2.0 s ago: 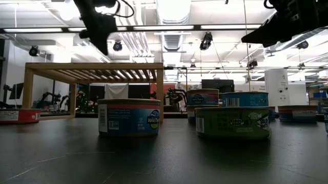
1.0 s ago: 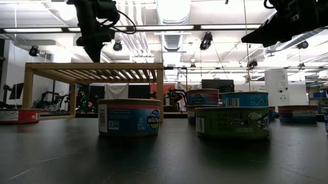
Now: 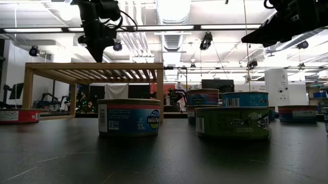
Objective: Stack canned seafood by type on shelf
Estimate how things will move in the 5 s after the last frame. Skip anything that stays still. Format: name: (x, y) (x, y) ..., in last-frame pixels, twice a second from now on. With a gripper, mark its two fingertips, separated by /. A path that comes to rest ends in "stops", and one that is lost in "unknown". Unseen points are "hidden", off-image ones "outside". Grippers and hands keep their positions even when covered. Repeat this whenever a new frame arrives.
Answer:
teal seafood can: (245, 101) (245, 101) (245, 101) (245, 101) (245, 101) (245, 101) (245, 101) (245, 101) (245, 100) (248, 100) (252, 96)
left gripper: (99, 64)/(101, 64) (108, 48)/(110, 47) (116, 32)/(118, 30) (115, 39)/(116, 37) (112, 49)/(113, 47) (113, 48)/(115, 45) (115, 47)/(117, 44) (117, 45)/(119, 43) (126, 40)/(127, 37) (136, 37)/(138, 34) (137, 40)/(139, 36)
right gripper: (241, 40)/(243, 42) (241, 38)/(242, 41) (240, 37)/(242, 40) (227, 47)/(228, 50) (215, 58)/(217, 61) (226, 67)/(228, 70) (236, 76)/(239, 78) (240, 82)/(243, 84) (249, 87)/(252, 89) (261, 94)/(264, 95) (265, 95)/(268, 96)

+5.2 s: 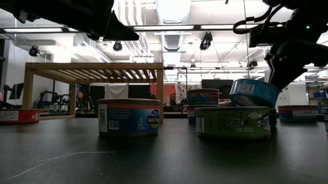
teal seafood can: (254, 94) (255, 93) (255, 92) (253, 94) (251, 98) (250, 100) (250, 100) (250, 100) (254, 94) (258, 88) (256, 89)
left gripper: (137, 40)/(139, 37) (137, 40)/(139, 37) (137, 40)/(139, 37) (138, 40)/(140, 36) (139, 39)/(141, 36) (147, 37)/(149, 34) (166, 34)/(168, 29) (183, 35)/(184, 30) (197, 47)/(203, 39) (213, 61)/(225, 50) (229, 71)/(231, 62)
right gripper: (266, 95)/(270, 96) (267, 95)/(270, 96) (267, 95)/(270, 96) (269, 98)/(272, 99) (272, 102)/(275, 103) (272, 102)/(275, 103) (267, 95)/(271, 97) (264, 90)/(269, 92) (266, 96)/(271, 99) (267, 101)/(272, 104) (266, 101)/(271, 104)

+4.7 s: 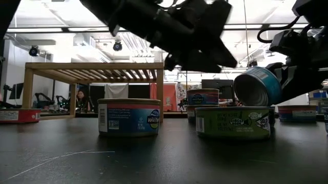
teal seafood can: (258, 88) (255, 89) (255, 89) (223, 101) (196, 117) stops
blue and pink Wild Planet can: (129, 118) (129, 118) (129, 118) (129, 118) (129, 118) (129, 118) (129, 118) (137, 118) stops
left gripper: (220, 71)/(236, 65) (234, 72)/(228, 59) (234, 76)/(234, 60) (234, 79)/(233, 64) (224, 86)/(222, 73) (192, 94)/(195, 89) (181, 106)/(183, 103) (183, 105)/(186, 103) (162, 77)/(165, 74) (173, 81)/(175, 78) (175, 89)/(177, 86)
right gripper: (267, 101)/(272, 104) (265, 101)/(271, 104) (265, 101)/(271, 104) (266, 99)/(271, 102) (263, 89)/(266, 91) (247, 69)/(249, 72) (225, 64)/(229, 67) (222, 78)/(225, 81) (223, 78)/(227, 82) stops

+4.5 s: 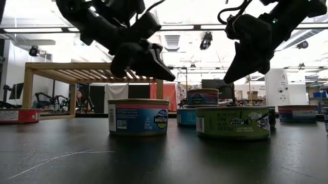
teal seafood can: (196, 117) (196, 117) (196, 117) (196, 117) (195, 116) (195, 115) (191, 112) (183, 106) (190, 114) (194, 116) (194, 116)
left gripper: (173, 81)/(175, 78) (175, 89)/(177, 86) (177, 97)/(179, 95) (178, 106)/(181, 103) (178, 109)/(181, 107) (178, 109)/(181, 107) (175, 112)/(178, 110) (169, 119)/(172, 116) (170, 121)/(173, 118) (178, 105)/(180, 102) (180, 105)/(183, 102)
right gripper: (224, 80)/(227, 84) (224, 80)/(227, 84) (224, 80)/(227, 84) (224, 80)/(227, 84) (224, 81)/(228, 84) (223, 79)/(228, 84) (217, 79)/(224, 86) (208, 86)/(220, 96) (201, 87)/(215, 97) stops

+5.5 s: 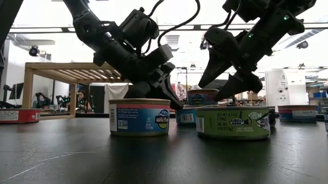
teal seafood can: (194, 116) (189, 108) (185, 106) (183, 106) (182, 106) (182, 106) (185, 105) (189, 103) (194, 95) (197, 78) (190, 38)
left gripper: (181, 109)/(183, 107) (177, 116)/(179, 113) (177, 118)/(179, 115) (176, 118)/(179, 115) (173, 120)/(176, 117) (171, 120)/(174, 118) (172, 119)/(175, 117) (173, 117)/(177, 114) (175, 107)/(178, 104) (171, 87)/(173, 84) (147, 37)/(149, 34)
right gripper: (199, 86)/(214, 100) (198, 85)/(214, 99) (191, 89)/(209, 102) (184, 93)/(203, 105) (181, 95)/(200, 105) (178, 97)/(197, 106) (178, 98)/(197, 105) (180, 98)/(198, 103) (188, 87)/(203, 92) (195, 68)/(207, 73) (190, 27)/(199, 33)

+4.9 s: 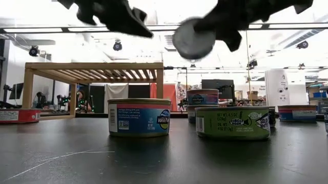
teal seafood can: (194, 39) (173, 32) (151, 33) (147, 45) (148, 54) (148, 55) (148, 56) (148, 56) (149, 57) stops
left gripper: (151, 38)/(153, 35) (132, 32)/(134, 29) (117, 29)/(119, 27) (105, 24)/(107, 22) (100, 22)/(102, 20) (100, 23)/(103, 21) (102, 25)/(104, 22) (104, 26)/(106, 24) stops
right gripper: (195, 28)/(203, 33) (173, 22)/(179, 33) (148, 25)/(154, 37) (143, 39)/(150, 48) (146, 46)/(152, 57) (147, 46)/(152, 60) (146, 43)/(152, 61) (147, 40)/(154, 62) (151, 42)/(157, 63) (154, 42)/(161, 64) (157, 42)/(164, 66)

